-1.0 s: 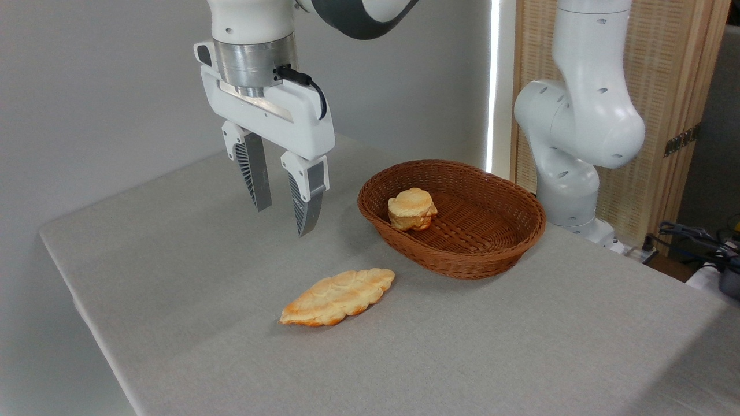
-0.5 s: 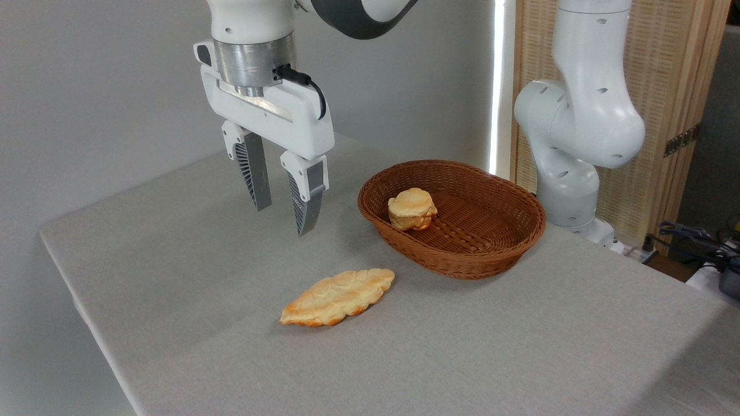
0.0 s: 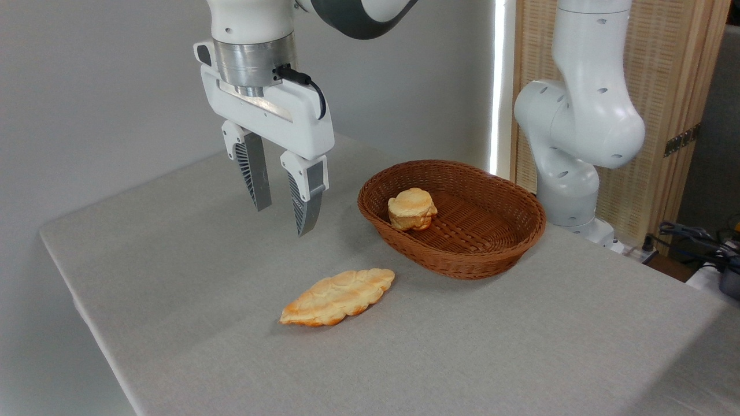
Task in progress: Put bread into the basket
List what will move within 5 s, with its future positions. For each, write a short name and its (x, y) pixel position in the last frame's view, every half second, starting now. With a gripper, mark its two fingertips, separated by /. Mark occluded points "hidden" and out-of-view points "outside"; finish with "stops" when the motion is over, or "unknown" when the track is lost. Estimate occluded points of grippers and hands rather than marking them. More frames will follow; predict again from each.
long leaf-shaped pastry: (338, 297) (338, 297) (338, 297) (338, 297) (338, 297) (339, 298) (340, 300) (340, 300) (340, 301) (341, 301) (335, 277)
robot gripper: (264, 208)/(305, 233) (264, 208)/(305, 233) (278, 221)/(315, 248) (291, 234)/(325, 263) (305, 247)/(334, 278) (312, 265)/(340, 296) (320, 283)/(346, 314) (323, 292)/(349, 323) (324, 293)/(349, 323) (326, 294)/(345, 319) (318, 269)/(340, 292)

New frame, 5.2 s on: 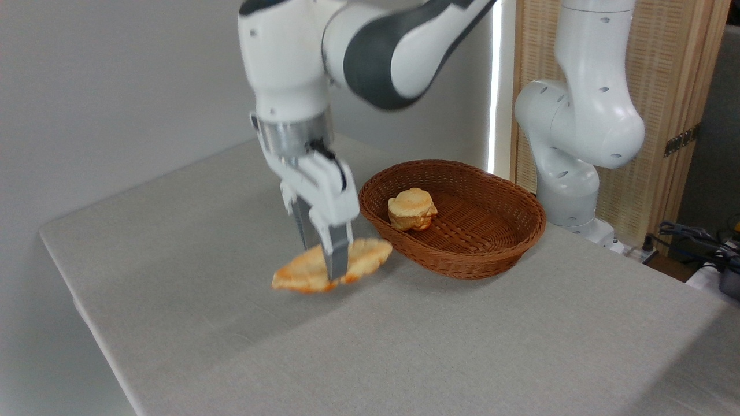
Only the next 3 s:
long leaf-shaped pastry: (332, 265) (369, 203) (396, 213) (424, 222) (441, 228) stops
robot gripper: (314, 257)/(338, 278) (347, 199)/(376, 218) (371, 199)/(403, 219) (395, 200)/(431, 219) (389, 193)/(428, 213) (329, 187)/(366, 211) (283, 194)/(319, 222)

